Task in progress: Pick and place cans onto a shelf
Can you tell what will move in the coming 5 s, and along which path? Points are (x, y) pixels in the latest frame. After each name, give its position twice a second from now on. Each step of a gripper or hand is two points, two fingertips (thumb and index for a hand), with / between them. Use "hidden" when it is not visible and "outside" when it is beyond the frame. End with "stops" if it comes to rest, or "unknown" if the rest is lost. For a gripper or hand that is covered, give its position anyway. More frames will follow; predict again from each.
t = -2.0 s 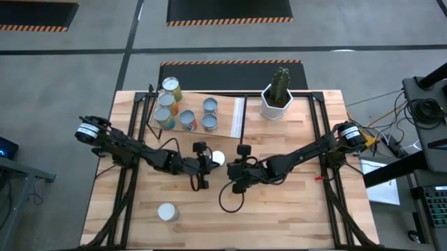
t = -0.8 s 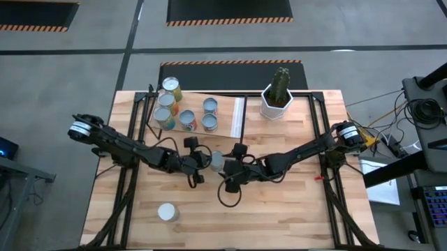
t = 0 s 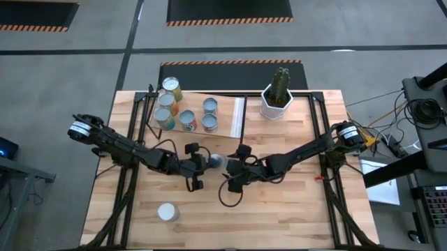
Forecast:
tall can with pale label: (216, 162) (219, 162) (217, 163) (217, 162) (215, 165) (219, 158) (225, 135) (226, 127) stops
robot's left gripper: (212, 166)/(212, 166) (212, 164)/(212, 164) (213, 164)/(213, 164) (213, 164)/(213, 164) (213, 164)/(213, 164) (204, 160)/(204, 160) (197, 152)/(197, 152) (191, 144)/(191, 144) stops
robot's right gripper: (222, 173)/(227, 157) (221, 172)/(226, 156) (218, 173)/(223, 158) (214, 169)/(220, 156) (215, 172)/(219, 160) (220, 165)/(223, 151) (224, 142)/(228, 128) (227, 134)/(230, 120) (227, 130)/(231, 117) stops

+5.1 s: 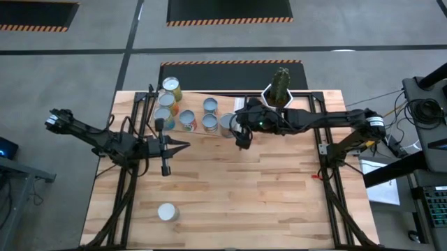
robot's left gripper: (190, 144)/(190, 144) (186, 140)/(186, 140) (185, 140)/(185, 140) (182, 138)/(182, 138) (187, 136)/(187, 136) (199, 130)/(199, 130) (209, 122)/(209, 122) (213, 121)/(213, 121) (211, 122)/(211, 122) (210, 121)/(210, 121) (211, 106)/(211, 106)
robot's right gripper: (229, 129)/(234, 113) (230, 120)/(236, 105) (211, 113)/(213, 105) (205, 108)/(206, 107) (210, 117)/(210, 117) (225, 126)/(225, 126) (238, 124)/(238, 124) stops

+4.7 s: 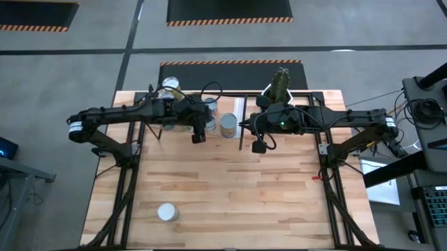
robot's left gripper: (211, 120)/(211, 120) (211, 101)/(211, 101) (213, 104)/(213, 104) (210, 106)/(210, 106) (210, 106)/(210, 106) (210, 105)/(210, 105) (210, 106)/(210, 106) (210, 126)/(210, 126) (205, 131)/(205, 131) (205, 131)/(205, 131) (205, 136)/(205, 136)
robot's right gripper: (239, 125)/(239, 125) (240, 125)/(240, 125) (241, 126)/(241, 126) (241, 126)/(241, 126) (241, 126)/(241, 126) (243, 128)/(243, 128) (239, 134)/(239, 134) (233, 134)/(233, 134) (233, 132)/(233, 132) (233, 128)/(233, 128) (238, 129)/(238, 129)

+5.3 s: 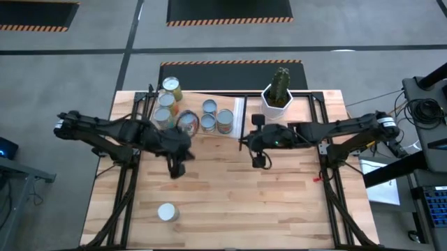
tall can with colorful label: (168, 213) (168, 213) hidden hidden hidden hidden hidden (210, 157) (226, 112) (228, 91) (228, 93)
robot's left gripper: (196, 156)/(196, 156) (170, 204)/(170, 204) (157, 211)/(167, 217) (157, 206)/(173, 216) (159, 205)/(175, 215) (161, 206)/(174, 214) (175, 195)/(187, 205) (199, 149)/(210, 164) (213, 103)/(223, 119) (219, 80)/(228, 93) (221, 80)/(230, 92)
robot's right gripper: (238, 140)/(238, 140) (241, 139)/(241, 139) (241, 141)/(241, 141) (242, 144)/(242, 144) (242, 144)/(242, 144) (242, 144)/(242, 144) (244, 143)/(244, 143) (255, 140)/(255, 140) stops

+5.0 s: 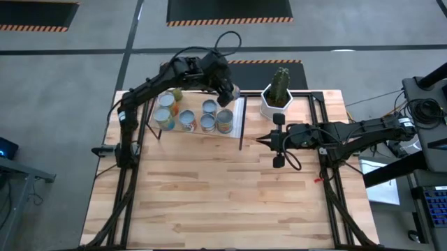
robot's left gripper: (221, 80)/(230, 92) (221, 86)/(229, 98) (222, 90)/(230, 102) (222, 90)/(230, 103) (222, 90)/(230, 103) (227, 97)/(232, 113) (230, 123)/(231, 143) (205, 129)/(210, 149) (191, 123)/(197, 142) (186, 119)/(193, 138) (185, 117)/(192, 135)
robot's right gripper: (256, 140)/(256, 140) (256, 140)/(256, 140) (256, 140)/(256, 140) (256, 140)/(256, 140) (256, 140)/(256, 140) (256, 140)/(256, 140) (254, 139)/(254, 139) (246, 121)/(246, 121) (226, 88)/(226, 88) (220, 74)/(220, 74) (221, 84)/(221, 84)

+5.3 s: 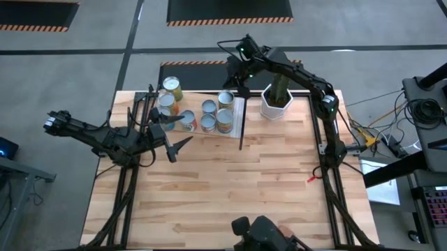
hand on the right: (260, 241)/(266, 231) (261, 245)/(267, 235) (266, 248)/(272, 240) outside outside outside outside outside outside outside outside
robot's right gripper: (223, 88)/(223, 88) (225, 92)/(225, 92) (227, 93)/(227, 93) (225, 90)/(225, 90) (221, 99)/(221, 99) (223, 102)/(223, 102) (225, 103)/(225, 103) (224, 102)/(224, 102) (235, 104)/(235, 104) stops

